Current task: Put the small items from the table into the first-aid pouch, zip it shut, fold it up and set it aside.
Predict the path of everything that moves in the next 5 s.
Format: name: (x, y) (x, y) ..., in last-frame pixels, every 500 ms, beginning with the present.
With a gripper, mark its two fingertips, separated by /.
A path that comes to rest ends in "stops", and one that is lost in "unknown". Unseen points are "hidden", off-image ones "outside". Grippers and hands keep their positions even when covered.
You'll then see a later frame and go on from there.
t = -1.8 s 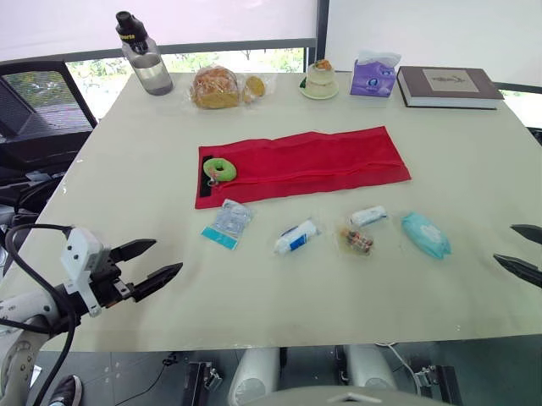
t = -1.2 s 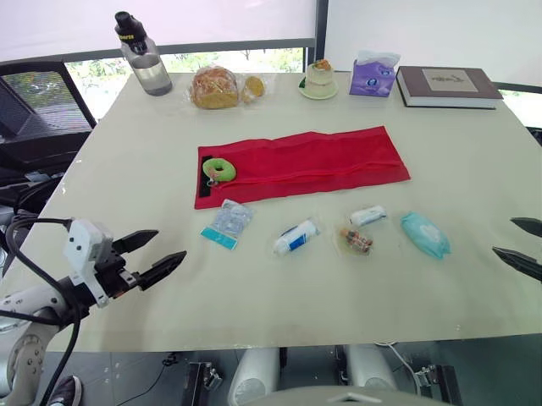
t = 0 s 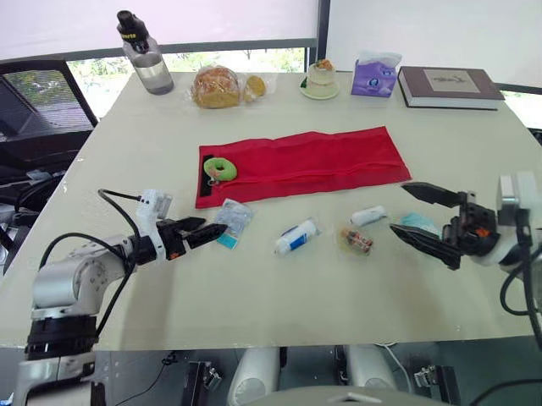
clear packet with teal strip: (230, 223) (237, 224) (257, 189) (284, 151) (311, 132) (316, 147) (317, 155) (320, 162) (325, 169) (327, 173) (328, 173)
left gripper: (206, 220)/(228, 226) (231, 219)/(234, 222) (245, 186)/(248, 188) (267, 150)/(270, 152) (293, 134)/(295, 137) (296, 148)/(300, 151) (291, 152)/(294, 154) (267, 162)/(271, 164) (231, 167)/(238, 172) (212, 164)/(222, 169) (205, 160)/(217, 163)
right gripper: (401, 185)/(390, 225) (390, 178)/(375, 218) (363, 178)/(345, 211) (330, 169)/(314, 186) (305, 150)/(296, 151) (307, 143)/(304, 146) (311, 151)/(308, 153) (313, 159)/(310, 162) (317, 167)/(315, 170) (320, 171)/(317, 174) (320, 172)/(317, 174)

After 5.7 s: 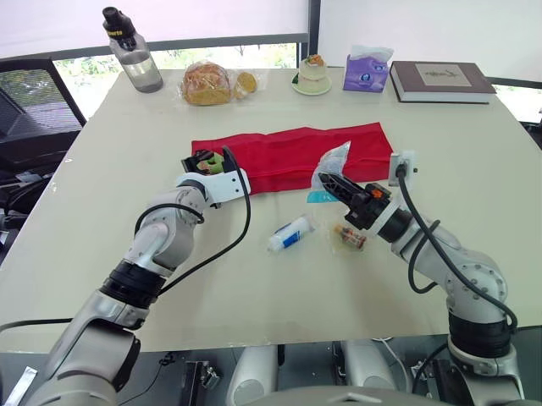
red first-aid pouch: (294, 161) (292, 160) (290, 160) (298, 159) (324, 157) (344, 158) (348, 160) (347, 161) (346, 162) stops
clear packet with teal strip: (329, 173) (329, 174) (330, 175) (329, 177) (322, 177) (305, 180) (294, 185) (290, 189) (289, 193) (293, 194) (293, 195)
left gripper: (194, 155)/(210, 153) (194, 156)/(205, 155) (194, 157)/(200, 157) (202, 156)/(206, 156) (227, 153)/(232, 153) (265, 167)/(269, 168) (282, 176)/(284, 179) (282, 176)/(284, 179) (283, 176)/(285, 180) (284, 179)/(287, 182) (285, 180)/(287, 184)
right gripper: (321, 173)/(318, 174) (321, 173)/(318, 175) (322, 174)/(319, 176) (321, 176)/(319, 177) (315, 175)/(313, 177) (300, 175)/(297, 177) (290, 179)/(287, 181) (285, 183)/(283, 186) (284, 187)/(282, 190) (288, 189)/(286, 192) (287, 190)/(285, 193)

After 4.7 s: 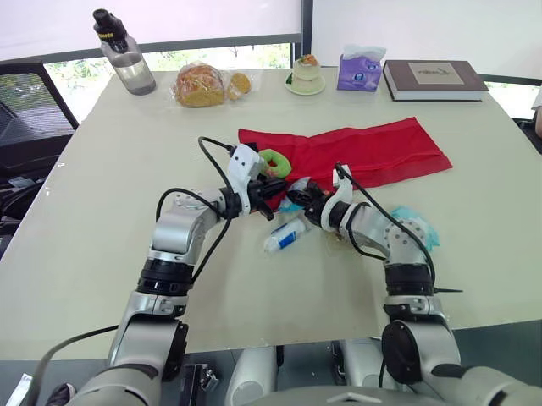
clear packet with teal strip: (295, 195) (292, 195) (290, 193) (291, 188) (295, 186) (295, 188) (295, 189) (296, 189) (297, 190) (290, 187) (284, 184)
left gripper: (285, 180)/(287, 184) (285, 181)/(288, 184) (285, 181)/(288, 184) (286, 182)/(288, 186) (286, 186)/(289, 189) (287, 189)/(289, 192) (287, 192)/(289, 195) (288, 192)/(290, 196) (290, 193)/(291, 196) (290, 195)/(292, 198) (291, 197)/(293, 200)
right gripper: (290, 189)/(287, 193) (285, 191)/(283, 194) (283, 189)/(280, 192) (287, 182)/(285, 185) (295, 179)/(292, 182) (294, 184)/(291, 187) (293, 189)/(290, 192) (298, 188)/(296, 192) (303, 188)/(301, 191) (298, 189)/(295, 192) (292, 190)/(290, 194)

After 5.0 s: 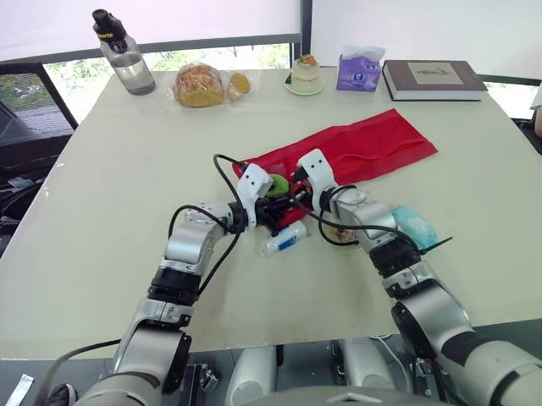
red first-aid pouch: (335, 162) (331, 162) (316, 166) (295, 172) (286, 173) (290, 173) (290, 168) stops
clear packet with teal strip: (284, 184) (279, 180) (258, 175) (230, 173) (222, 173) hidden hidden hidden hidden hidden hidden
left gripper: (291, 197)/(293, 200) (287, 197)/(289, 200) (262, 195)/(263, 199) (225, 192)/(226, 195) (213, 193)/(215, 196) (247, 172)/(258, 194) (269, 161)/(282, 186) (277, 165)/(284, 175) (280, 167)/(283, 170) stops
right gripper: (292, 190)/(290, 194) (297, 187)/(294, 191) (326, 184)/(323, 187) (375, 179)/(360, 195) (412, 183)/(387, 213) (412, 182)/(386, 212) (409, 181)/(381, 212) (409, 183)/(382, 214) (419, 183)/(394, 218) (419, 183)/(400, 224) (394, 186)/(385, 232)

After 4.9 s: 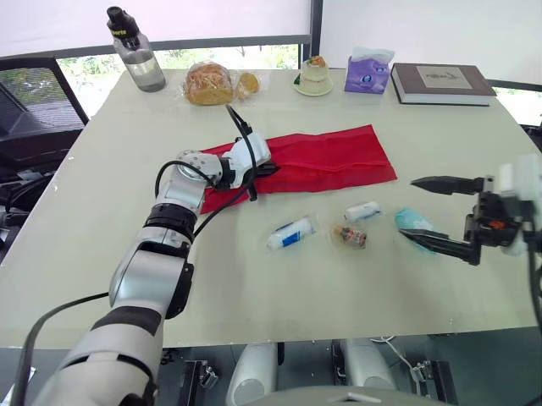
red first-aid pouch: (289, 164) (290, 165) (286, 168) (286, 169) (287, 169) (295, 171) (306, 173) stops
bandage roll with blue label: (290, 233) (290, 233) (290, 233) (293, 221) (296, 206) (322, 187) (313, 180) (308, 177) (309, 179) (307, 176) (301, 170)
left gripper: (278, 166)/(280, 168) (280, 170)/(283, 173) (275, 174)/(277, 176) (275, 175)/(277, 178) (276, 176)/(279, 178) (287, 177)/(290, 179) (304, 178)/(307, 181) stops
right gripper: (410, 183)/(398, 230) (330, 197)/(333, 242) (303, 203)/(312, 241) (304, 200)/(309, 224) (312, 196)/(311, 204) (332, 184)/(330, 191) (313, 179)/(311, 185) (317, 171)/(309, 189) (326, 181)/(319, 194) (316, 188)/(314, 192) (305, 182)/(302, 185)

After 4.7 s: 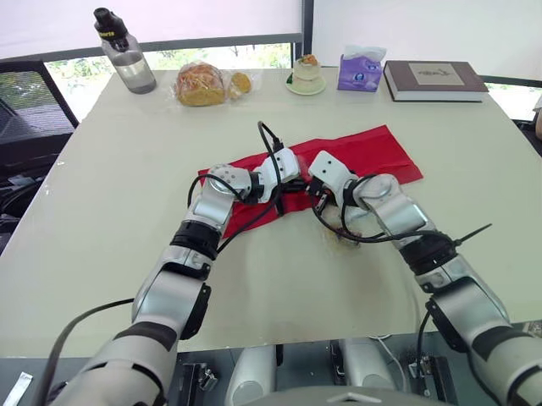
red first-aid pouch: (310, 175) (309, 175) (308, 176) (301, 177) (297, 178) (299, 177) (302, 176) (304, 176) (307, 176) (311, 177) (313, 177)
bandage roll with blue label: (305, 173) (299, 167) (302, 168) (292, 168) (288, 168) (290, 168) (293, 167) (296, 167) (299, 167) (303, 167) (304, 167)
small white gauze roll: (362, 211) (362, 211) (362, 211) (362, 211) (362, 211) (362, 211) (362, 211) (366, 215) (357, 205) (348, 195) (338, 189)
left gripper: (307, 182)/(310, 185) (305, 177)/(307, 180) (302, 181)/(305, 184) (291, 183)/(294, 186) (286, 185)/(289, 187) (289, 185)/(291, 188) (292, 184)/(295, 187) (295, 184)/(297, 186) (300, 183)/(302, 185) (305, 182)/(308, 185) (309, 182)/(311, 184)
right gripper: (309, 186)/(307, 189) (302, 179)/(299, 183) (335, 166)/(333, 168) (434, 185)/(421, 209) (484, 196)/(470, 234) (453, 195)/(445, 235) (379, 189)/(377, 226) (373, 208)/(374, 217) (362, 200)/(362, 208) (351, 192)/(350, 200) (340, 187)/(338, 194)

